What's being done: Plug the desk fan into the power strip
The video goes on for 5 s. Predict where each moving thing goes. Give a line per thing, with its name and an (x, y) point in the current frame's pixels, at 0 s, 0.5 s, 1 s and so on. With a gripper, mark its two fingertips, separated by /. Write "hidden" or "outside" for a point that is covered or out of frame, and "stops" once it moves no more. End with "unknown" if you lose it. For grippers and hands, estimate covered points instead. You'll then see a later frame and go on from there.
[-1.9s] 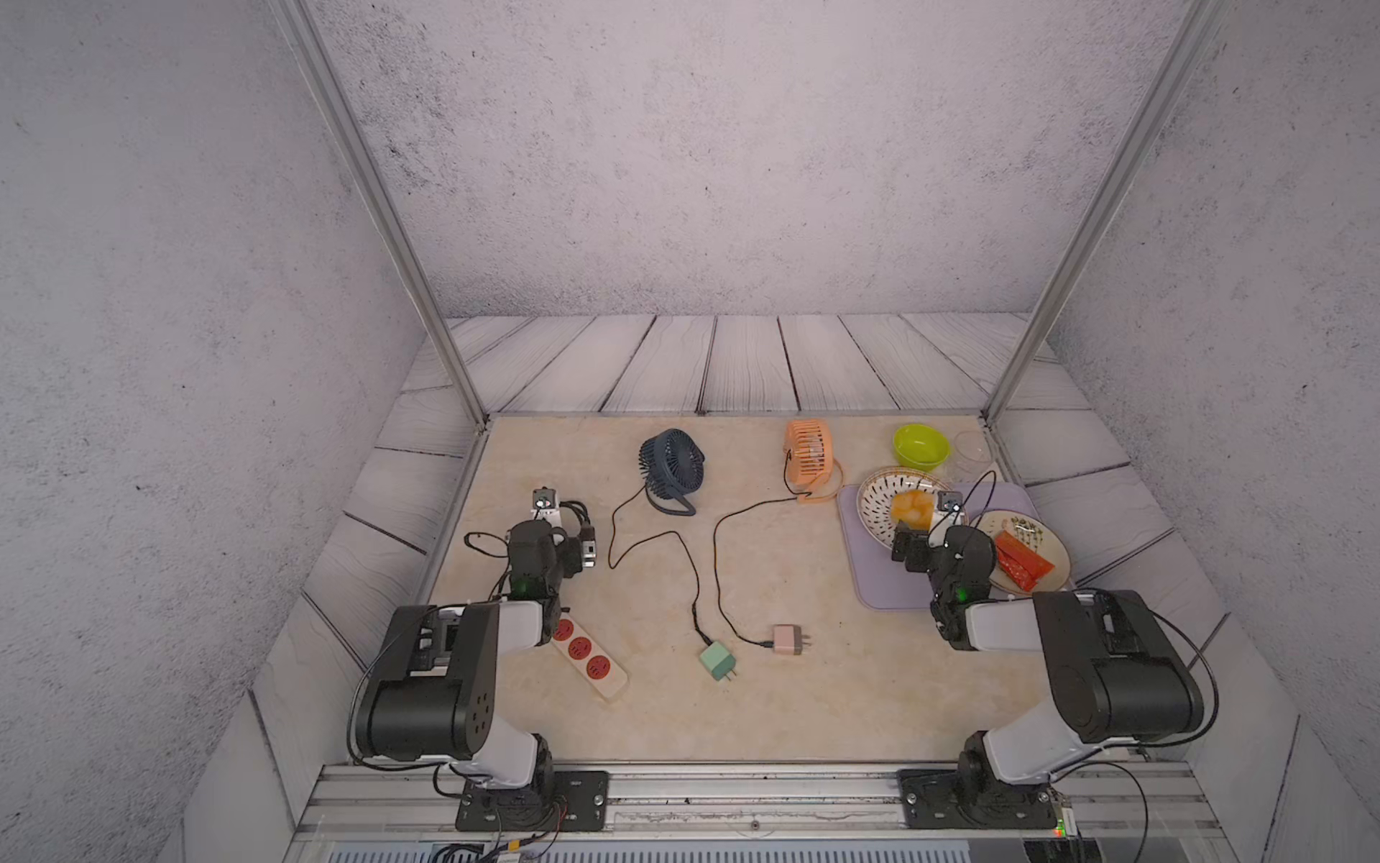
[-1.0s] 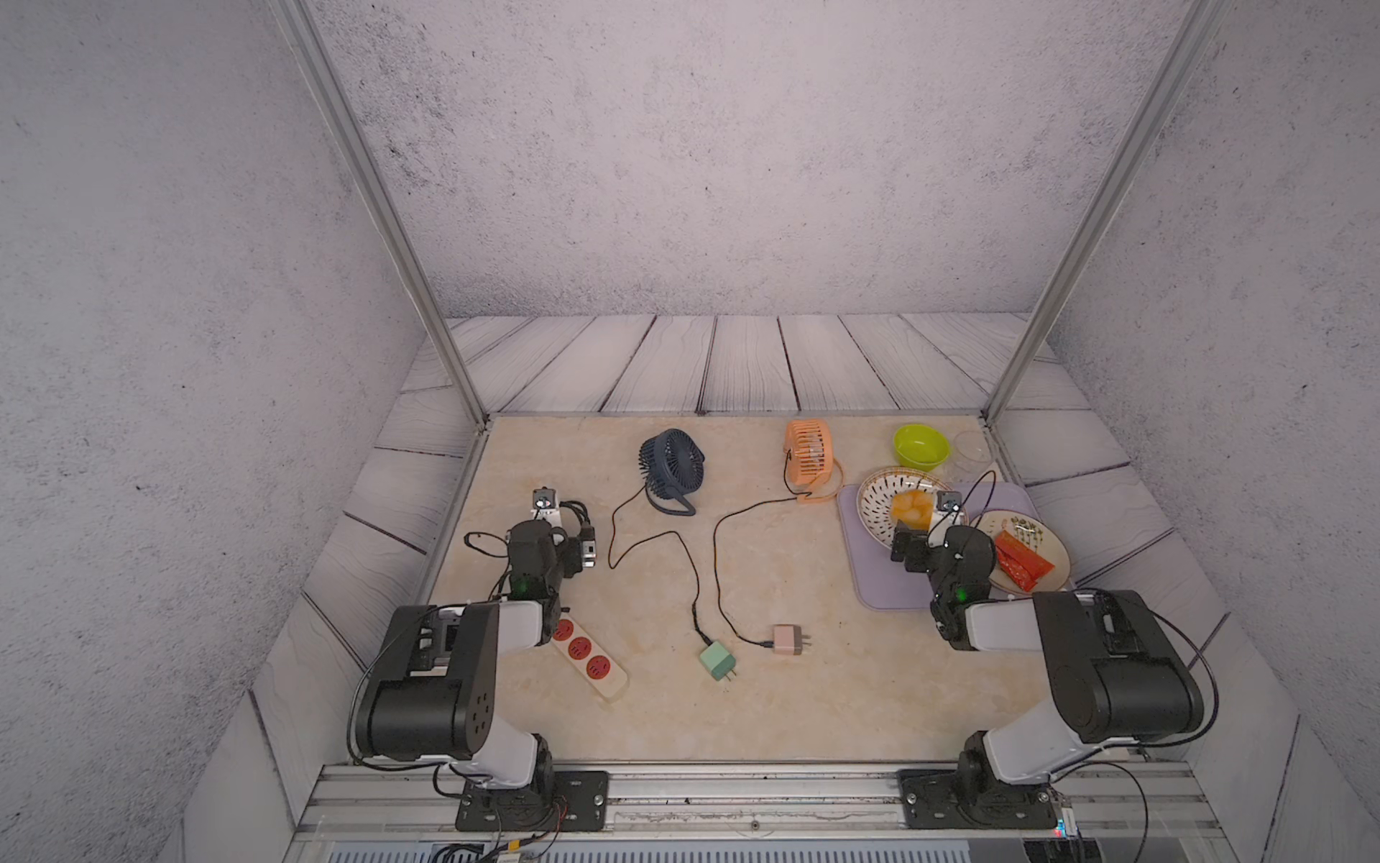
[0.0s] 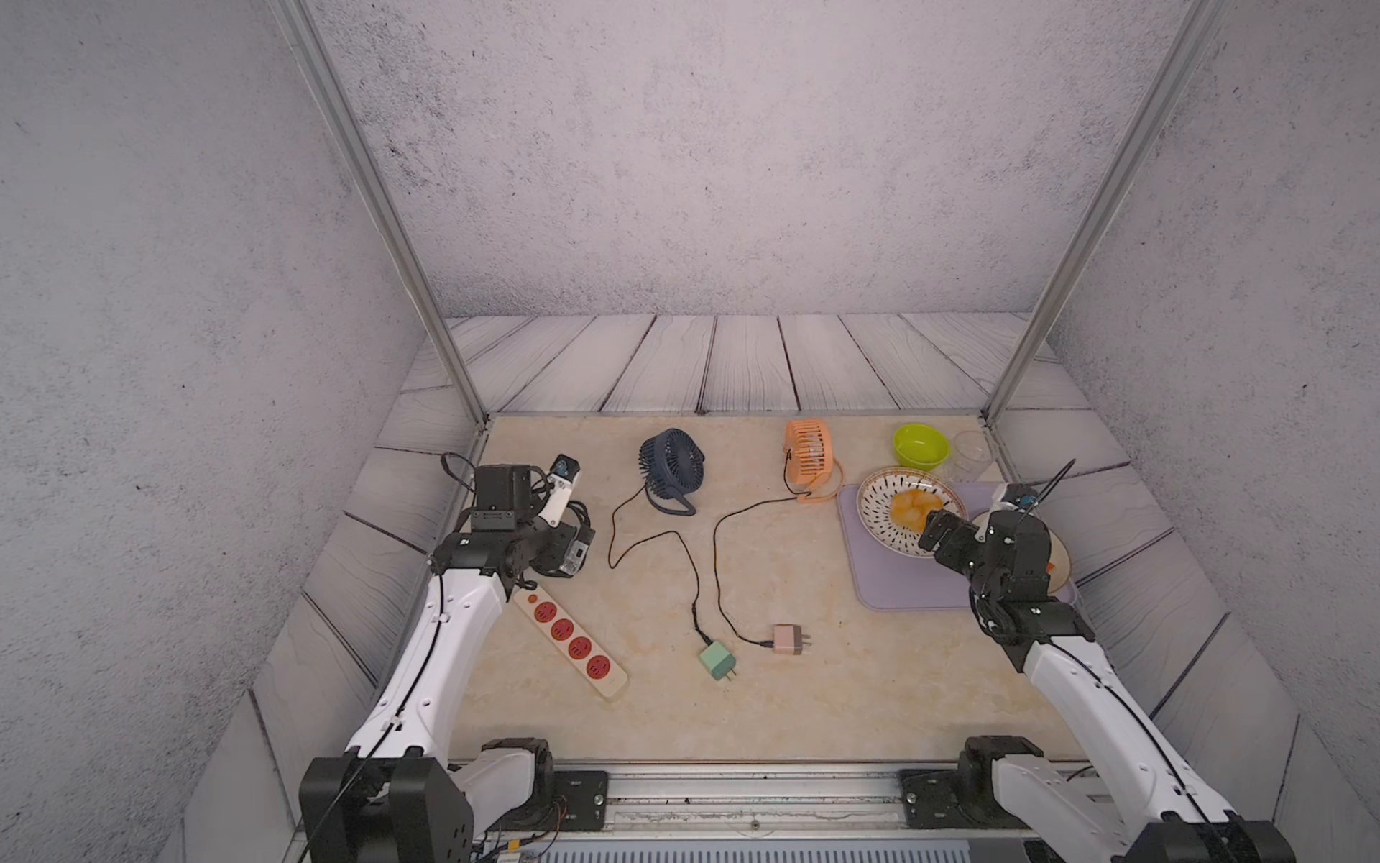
white power strip with red sockets: (569, 639) (569, 639) (569, 639) (569, 639) (569, 639) (569, 639) (571, 637) (580, 632) (588, 626) (597, 621) (607, 620)
robot's left gripper: (532, 511)/(585, 536) (524, 557)/(562, 604) (497, 594)/(516, 652) (511, 577)/(530, 630) (557, 551)/(572, 604) (503, 579)/(521, 634) (518, 581)/(539, 632) (540, 563)/(564, 612) (499, 521)/(558, 538) (541, 604)/(574, 562) (575, 599)/(592, 553)
robot's right gripper: (931, 515)/(984, 541) (892, 522)/(937, 542) (879, 519)/(920, 538) stops

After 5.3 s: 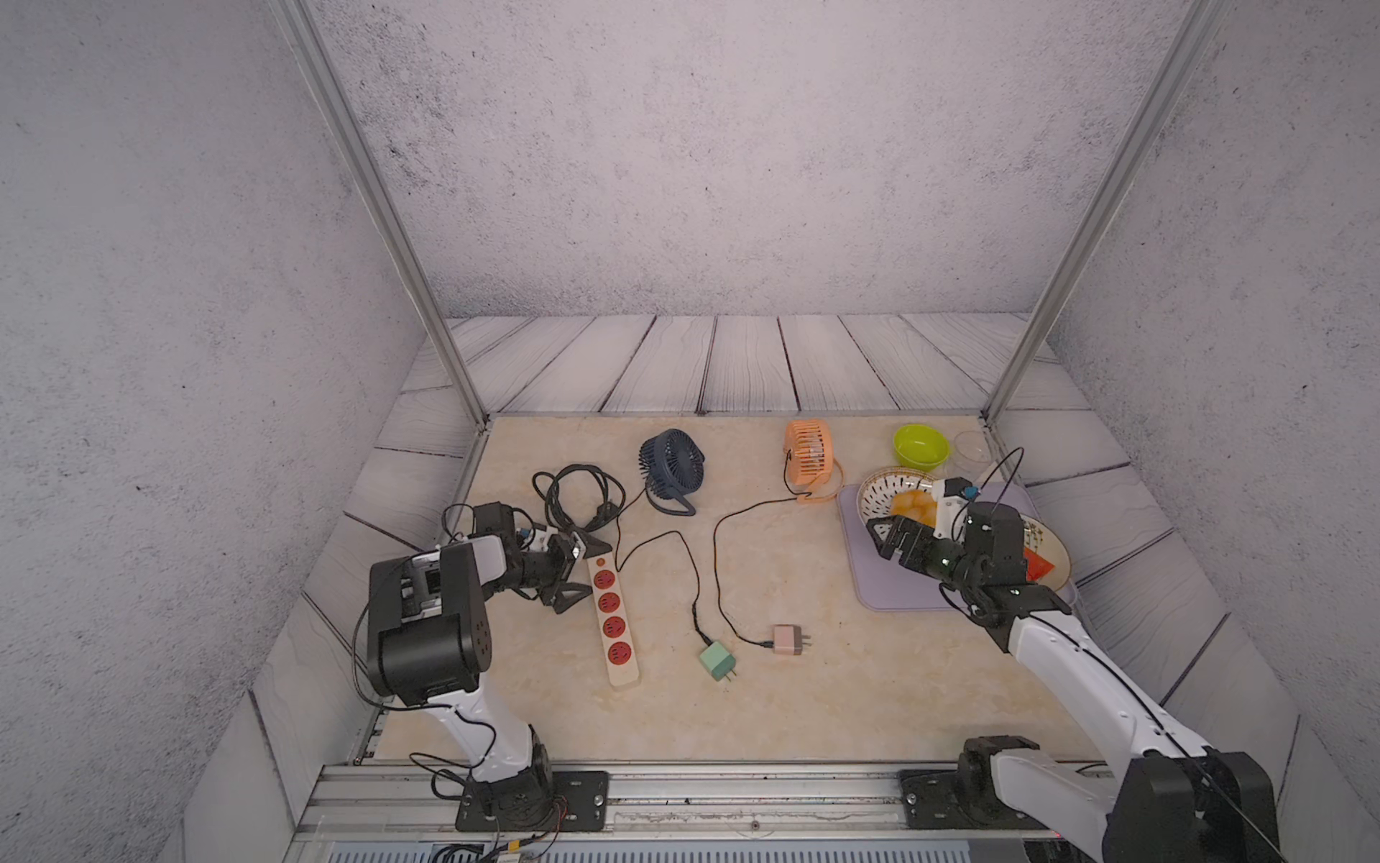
white power strip with red sockets: (612, 619) (630, 621) (645, 621) stops
green plug adapter: (716, 660) (716, 660) (716, 660) (716, 660) (716, 660) (719, 657) (723, 654) (735, 631) (752, 600) (755, 594) (755, 587)
robot's left gripper: (592, 589)/(612, 549) (617, 587)/(637, 552) (635, 590)/(658, 555) (591, 576)/(620, 540) (561, 556)/(597, 527) (544, 553)/(580, 524) (540, 553)/(575, 524) (544, 523)/(580, 504) (569, 471)/(605, 487) (633, 475)/(651, 527) (682, 498)/(684, 563)
robot's right gripper: (867, 524)/(908, 539) (815, 562)/(856, 558) (757, 647)/(796, 620) (728, 688)/(763, 652) (704, 685)/(739, 651) (709, 676)/(742, 648) (719, 668)/(738, 653) (728, 656)/(746, 637) (756, 615)/(768, 592) (754, 620)/(757, 589) (756, 606)/(757, 576)

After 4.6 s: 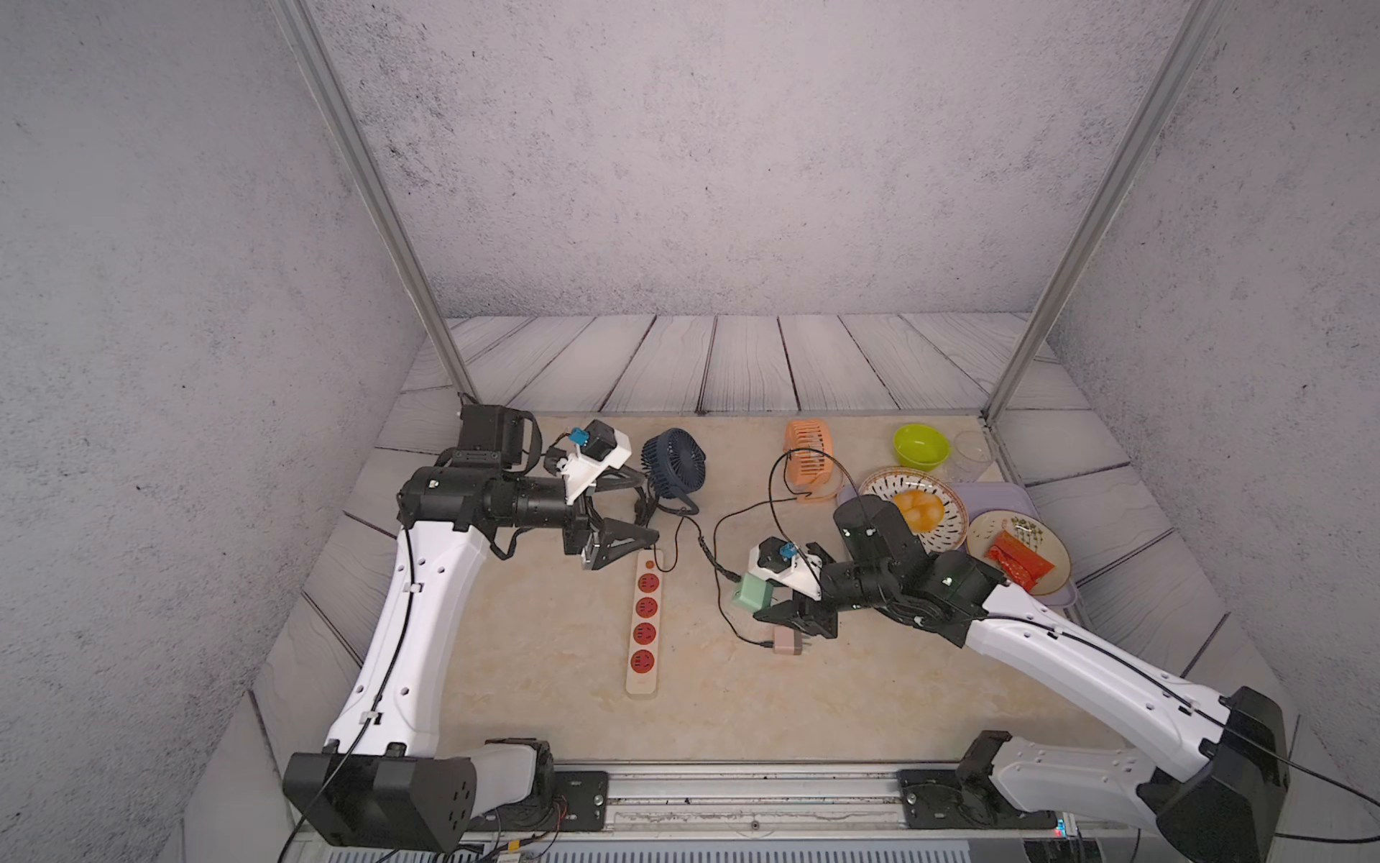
green plug adapter: (755, 591) (755, 586) (755, 584) (754, 579) (751, 572) (752, 568) (755, 566) (759, 564) (763, 561) (763, 561) (743, 552)
robot's left gripper: (643, 480)/(657, 536) (692, 500)/(691, 567) (737, 530)/(725, 597) (744, 542)/(731, 601) (748, 542)/(737, 592) (751, 543)/(740, 590) (757, 541)/(749, 583) (758, 535)/(754, 576) (759, 539)/(756, 574) (758, 541)/(755, 572) (742, 532)/(741, 563)
robot's right gripper: (756, 615)/(758, 585) (757, 607)/(757, 577) (758, 612)/(757, 580) (756, 602)/(756, 571) (753, 588)/(756, 558) (753, 587)/(757, 557) (757, 588)/(760, 558) (759, 585)/(763, 554) (759, 584)/(763, 553) (760, 583)/(764, 552) (762, 590)/(776, 533)

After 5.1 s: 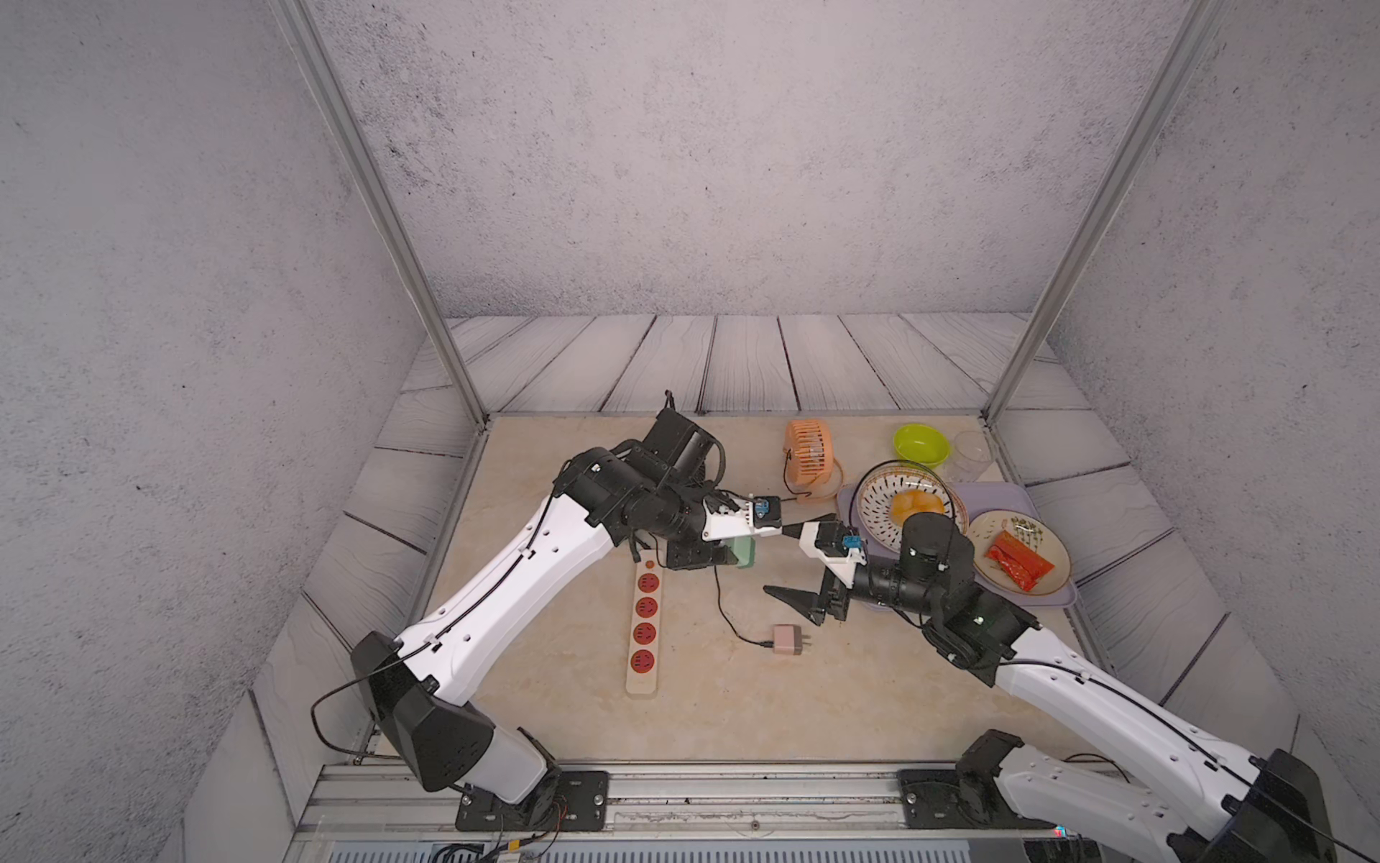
green plug adapter: (737, 550) (656, 517) (595, 501) (612, 557) (623, 572) (631, 585) (636, 581) (640, 568) (640, 555) (637, 561) (636, 570)
robot's left gripper: (732, 529)/(732, 559) (649, 497)/(654, 525) (582, 485)/(587, 512) (610, 547)/(612, 574) (628, 560)/(628, 586) (630, 572)/(628, 597) (634, 565)/(632, 589) (640, 550)/(638, 574) (641, 538)/(640, 561) (637, 544)/(637, 568) (638, 554)/(637, 577)
robot's right gripper: (765, 589)/(780, 532) (798, 567)/(841, 519) (812, 561)/(861, 521) stops

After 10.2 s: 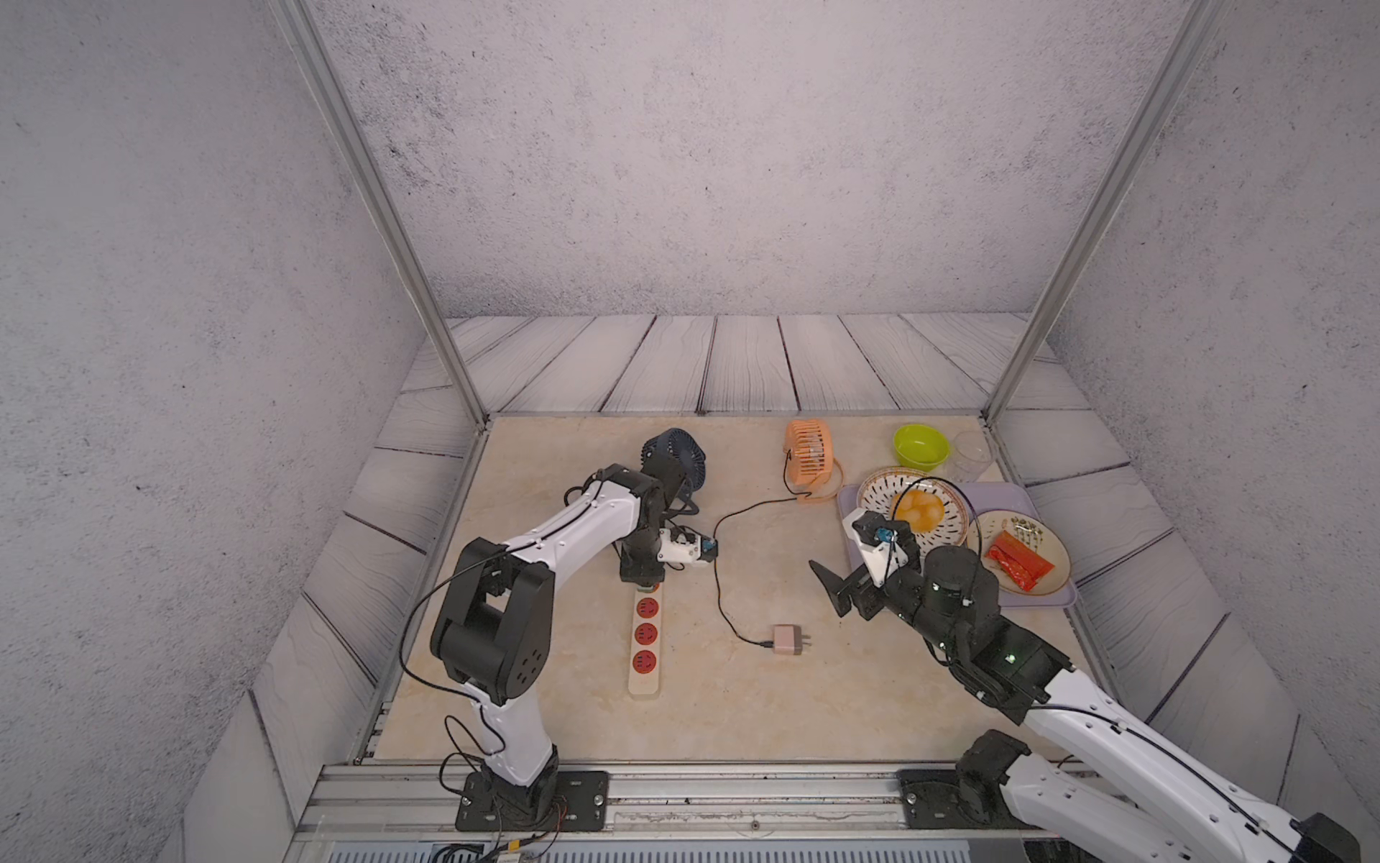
robot's left gripper: (649, 564)/(647, 587) (647, 564)/(647, 587) (646, 566)/(646, 589) (645, 565)/(645, 587) (646, 565)/(645, 588) (644, 565)/(644, 588) (645, 563)/(645, 586) (644, 561)/(645, 587) (647, 557)/(648, 589) (662, 547)/(665, 579) (680, 531)/(688, 563)

